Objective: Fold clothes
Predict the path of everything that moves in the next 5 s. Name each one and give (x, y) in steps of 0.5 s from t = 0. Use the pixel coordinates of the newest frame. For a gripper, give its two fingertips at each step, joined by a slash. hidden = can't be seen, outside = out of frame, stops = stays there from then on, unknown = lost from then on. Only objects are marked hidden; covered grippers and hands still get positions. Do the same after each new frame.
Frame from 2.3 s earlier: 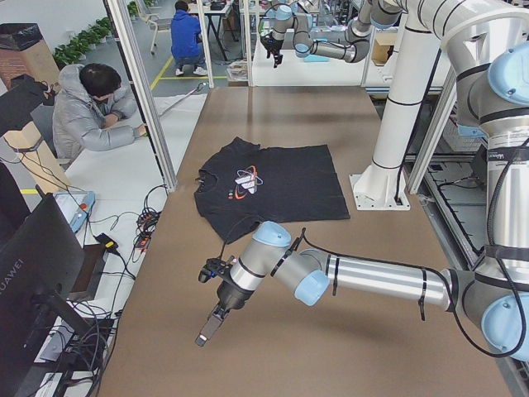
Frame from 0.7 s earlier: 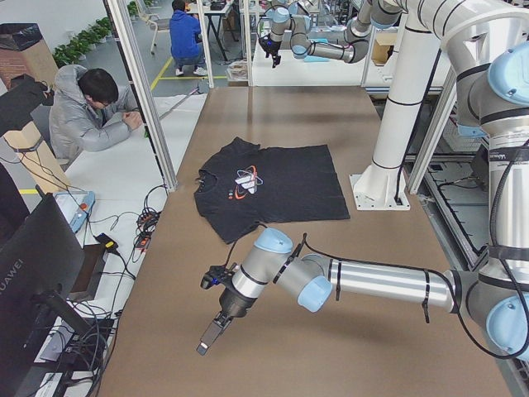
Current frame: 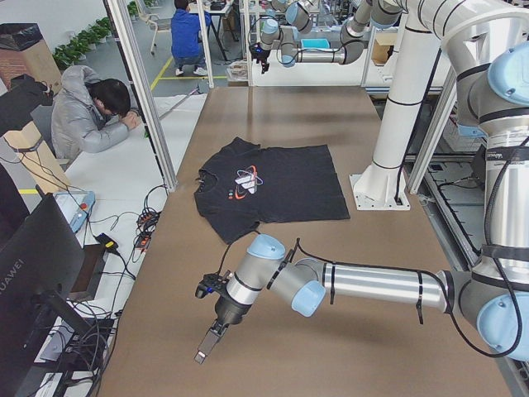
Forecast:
left gripper: (200, 363)/(197, 359) (193, 351)/(190, 346) (197, 318)/(193, 315) (203, 281)/(199, 278) (199, 265)/(196, 263) (194, 252)/(192, 249) (194, 248)/(192, 246) stops
right gripper: (261, 74)/(264, 73) (260, 74)/(262, 73) (255, 80)/(258, 80) (249, 88)/(253, 88) (245, 105)/(248, 105) (240, 123)/(243, 124) (238, 131)/(241, 132) (236, 137)/(242, 139) stops

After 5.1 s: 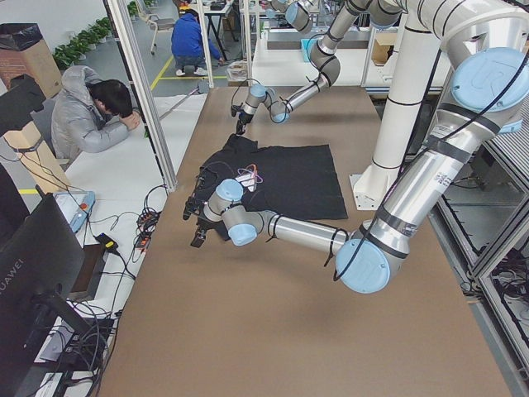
left gripper: (196, 247)/(193, 245) (196, 248)/(193, 245) (196, 248)/(193, 246) (195, 249)/(193, 246) (195, 248)/(193, 245) (195, 246)/(193, 243) (198, 243)/(195, 241) (211, 239)/(207, 237) (219, 239)/(214, 236) (225, 241)/(219, 238) (229, 242)/(224, 240)
right gripper: (236, 136)/(239, 136) (234, 137)/(237, 138) (235, 143)/(238, 144) (239, 154)/(241, 155) (236, 158)/(239, 158) (233, 160)/(236, 160) (231, 159)/(236, 161) (233, 153)/(239, 155) (235, 150)/(240, 151) stops

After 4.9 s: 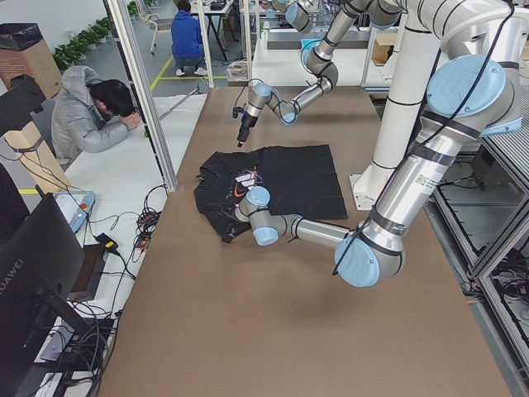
left gripper: (229, 242)/(223, 240) (229, 241)/(225, 239) (230, 239)/(227, 238) (232, 223)/(229, 222) (234, 205)/(232, 203) (237, 186)/(234, 184) (237, 181)/(234, 180) (236, 182)/(232, 180) (232, 180)/(228, 179) (240, 184)/(236, 183) (254, 192)/(250, 190)
right gripper: (237, 146)/(241, 147) (237, 146)/(241, 147) (237, 146)/(241, 147) (238, 146)/(242, 147) (239, 145)/(243, 146) (239, 145)/(244, 146) (240, 145)/(244, 146) (240, 145)/(244, 146) (240, 145)/(244, 146) (250, 141)/(254, 142) (265, 135)/(269, 136)

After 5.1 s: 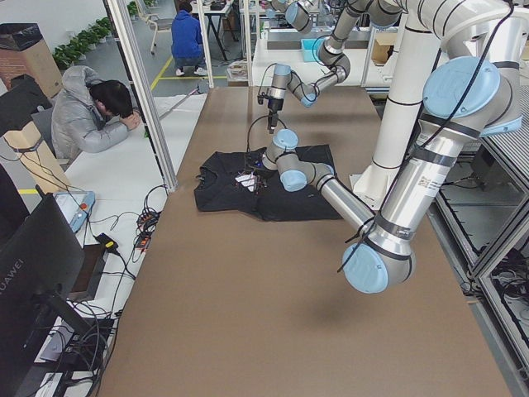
left gripper: (258, 194)/(254, 192) (277, 201)/(274, 198) (292, 205)/(289, 202) (301, 206)/(298, 203) (303, 207)/(300, 203) (303, 207)/(301, 203) (303, 207)/(301, 203) (306, 208)/(303, 204) (311, 210)/(308, 206) (316, 212)/(313, 208) (326, 214)/(323, 210)
right gripper: (269, 133)/(273, 134) (287, 125)/(291, 126) (303, 126)/(307, 127) (312, 134)/(316, 135) (316, 140)/(320, 141) (320, 144)/(323, 144) (323, 146)/(326, 146) stops

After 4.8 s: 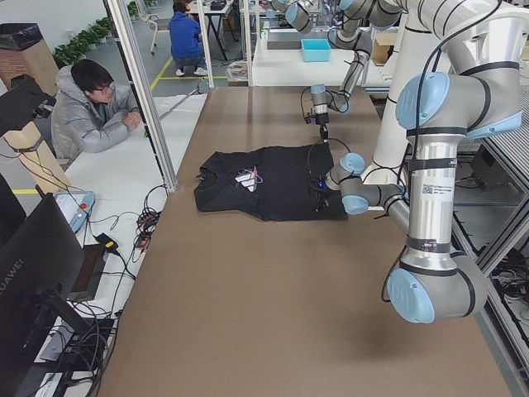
black printed T-shirt: (272, 183) (272, 183) (272, 183) (272, 183) (272, 183) (272, 183) (274, 182) (281, 180) (289, 178) (295, 176) (298, 177)
left gripper: (318, 213)/(316, 208) (336, 216)/(333, 211) (352, 219)/(349, 214) (351, 220)/(348, 216) (350, 222)/(347, 218) (348, 220)/(346, 217) (347, 214)/(346, 212) (352, 200)/(350, 199) (356, 187)/(354, 185) (359, 174)/(357, 173) (356, 168)/(354, 167)
right gripper: (325, 143)/(327, 143) (325, 143)/(327, 143) (325, 142)/(327, 142) (325, 142)/(327, 142) (325, 142)/(327, 142) (325, 142)/(327, 142) (327, 140)/(329, 140) (334, 131)/(336, 131) (341, 123)/(343, 122) (345, 116)/(348, 115) (338, 114)/(340, 113)

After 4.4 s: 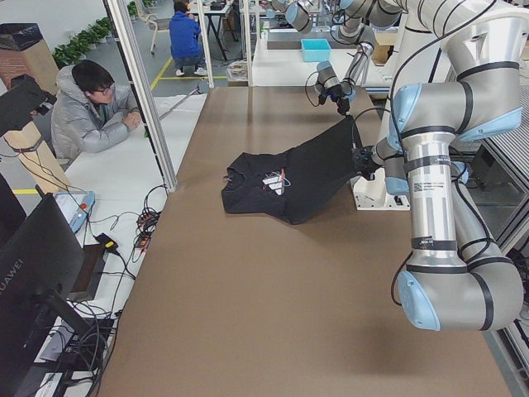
black printed T-shirt: (295, 176) (297, 177) (299, 178) (291, 179) (287, 180) (283, 181) (280, 182) (277, 182) stops
left gripper: (360, 175)/(358, 174) (356, 169)/(354, 168) (352, 164)/(350, 162) (338, 165)/(337, 163) (321, 172)/(320, 171) (304, 180)/(303, 179) (291, 187)/(290, 186) (278, 195)/(276, 193) (270, 197)/(268, 195) (265, 195)/(263, 194) (262, 197)/(260, 195)
right gripper: (346, 116)/(349, 115) (339, 114)/(341, 113) (331, 113)/(334, 112) (318, 114)/(320, 114) (307, 115)/(309, 115) (296, 117)/(299, 117) (287, 118)/(289, 118) (277, 120)/(280, 120) (270, 121)/(272, 122) (264, 123)/(266, 123) (261, 123)/(263, 124)

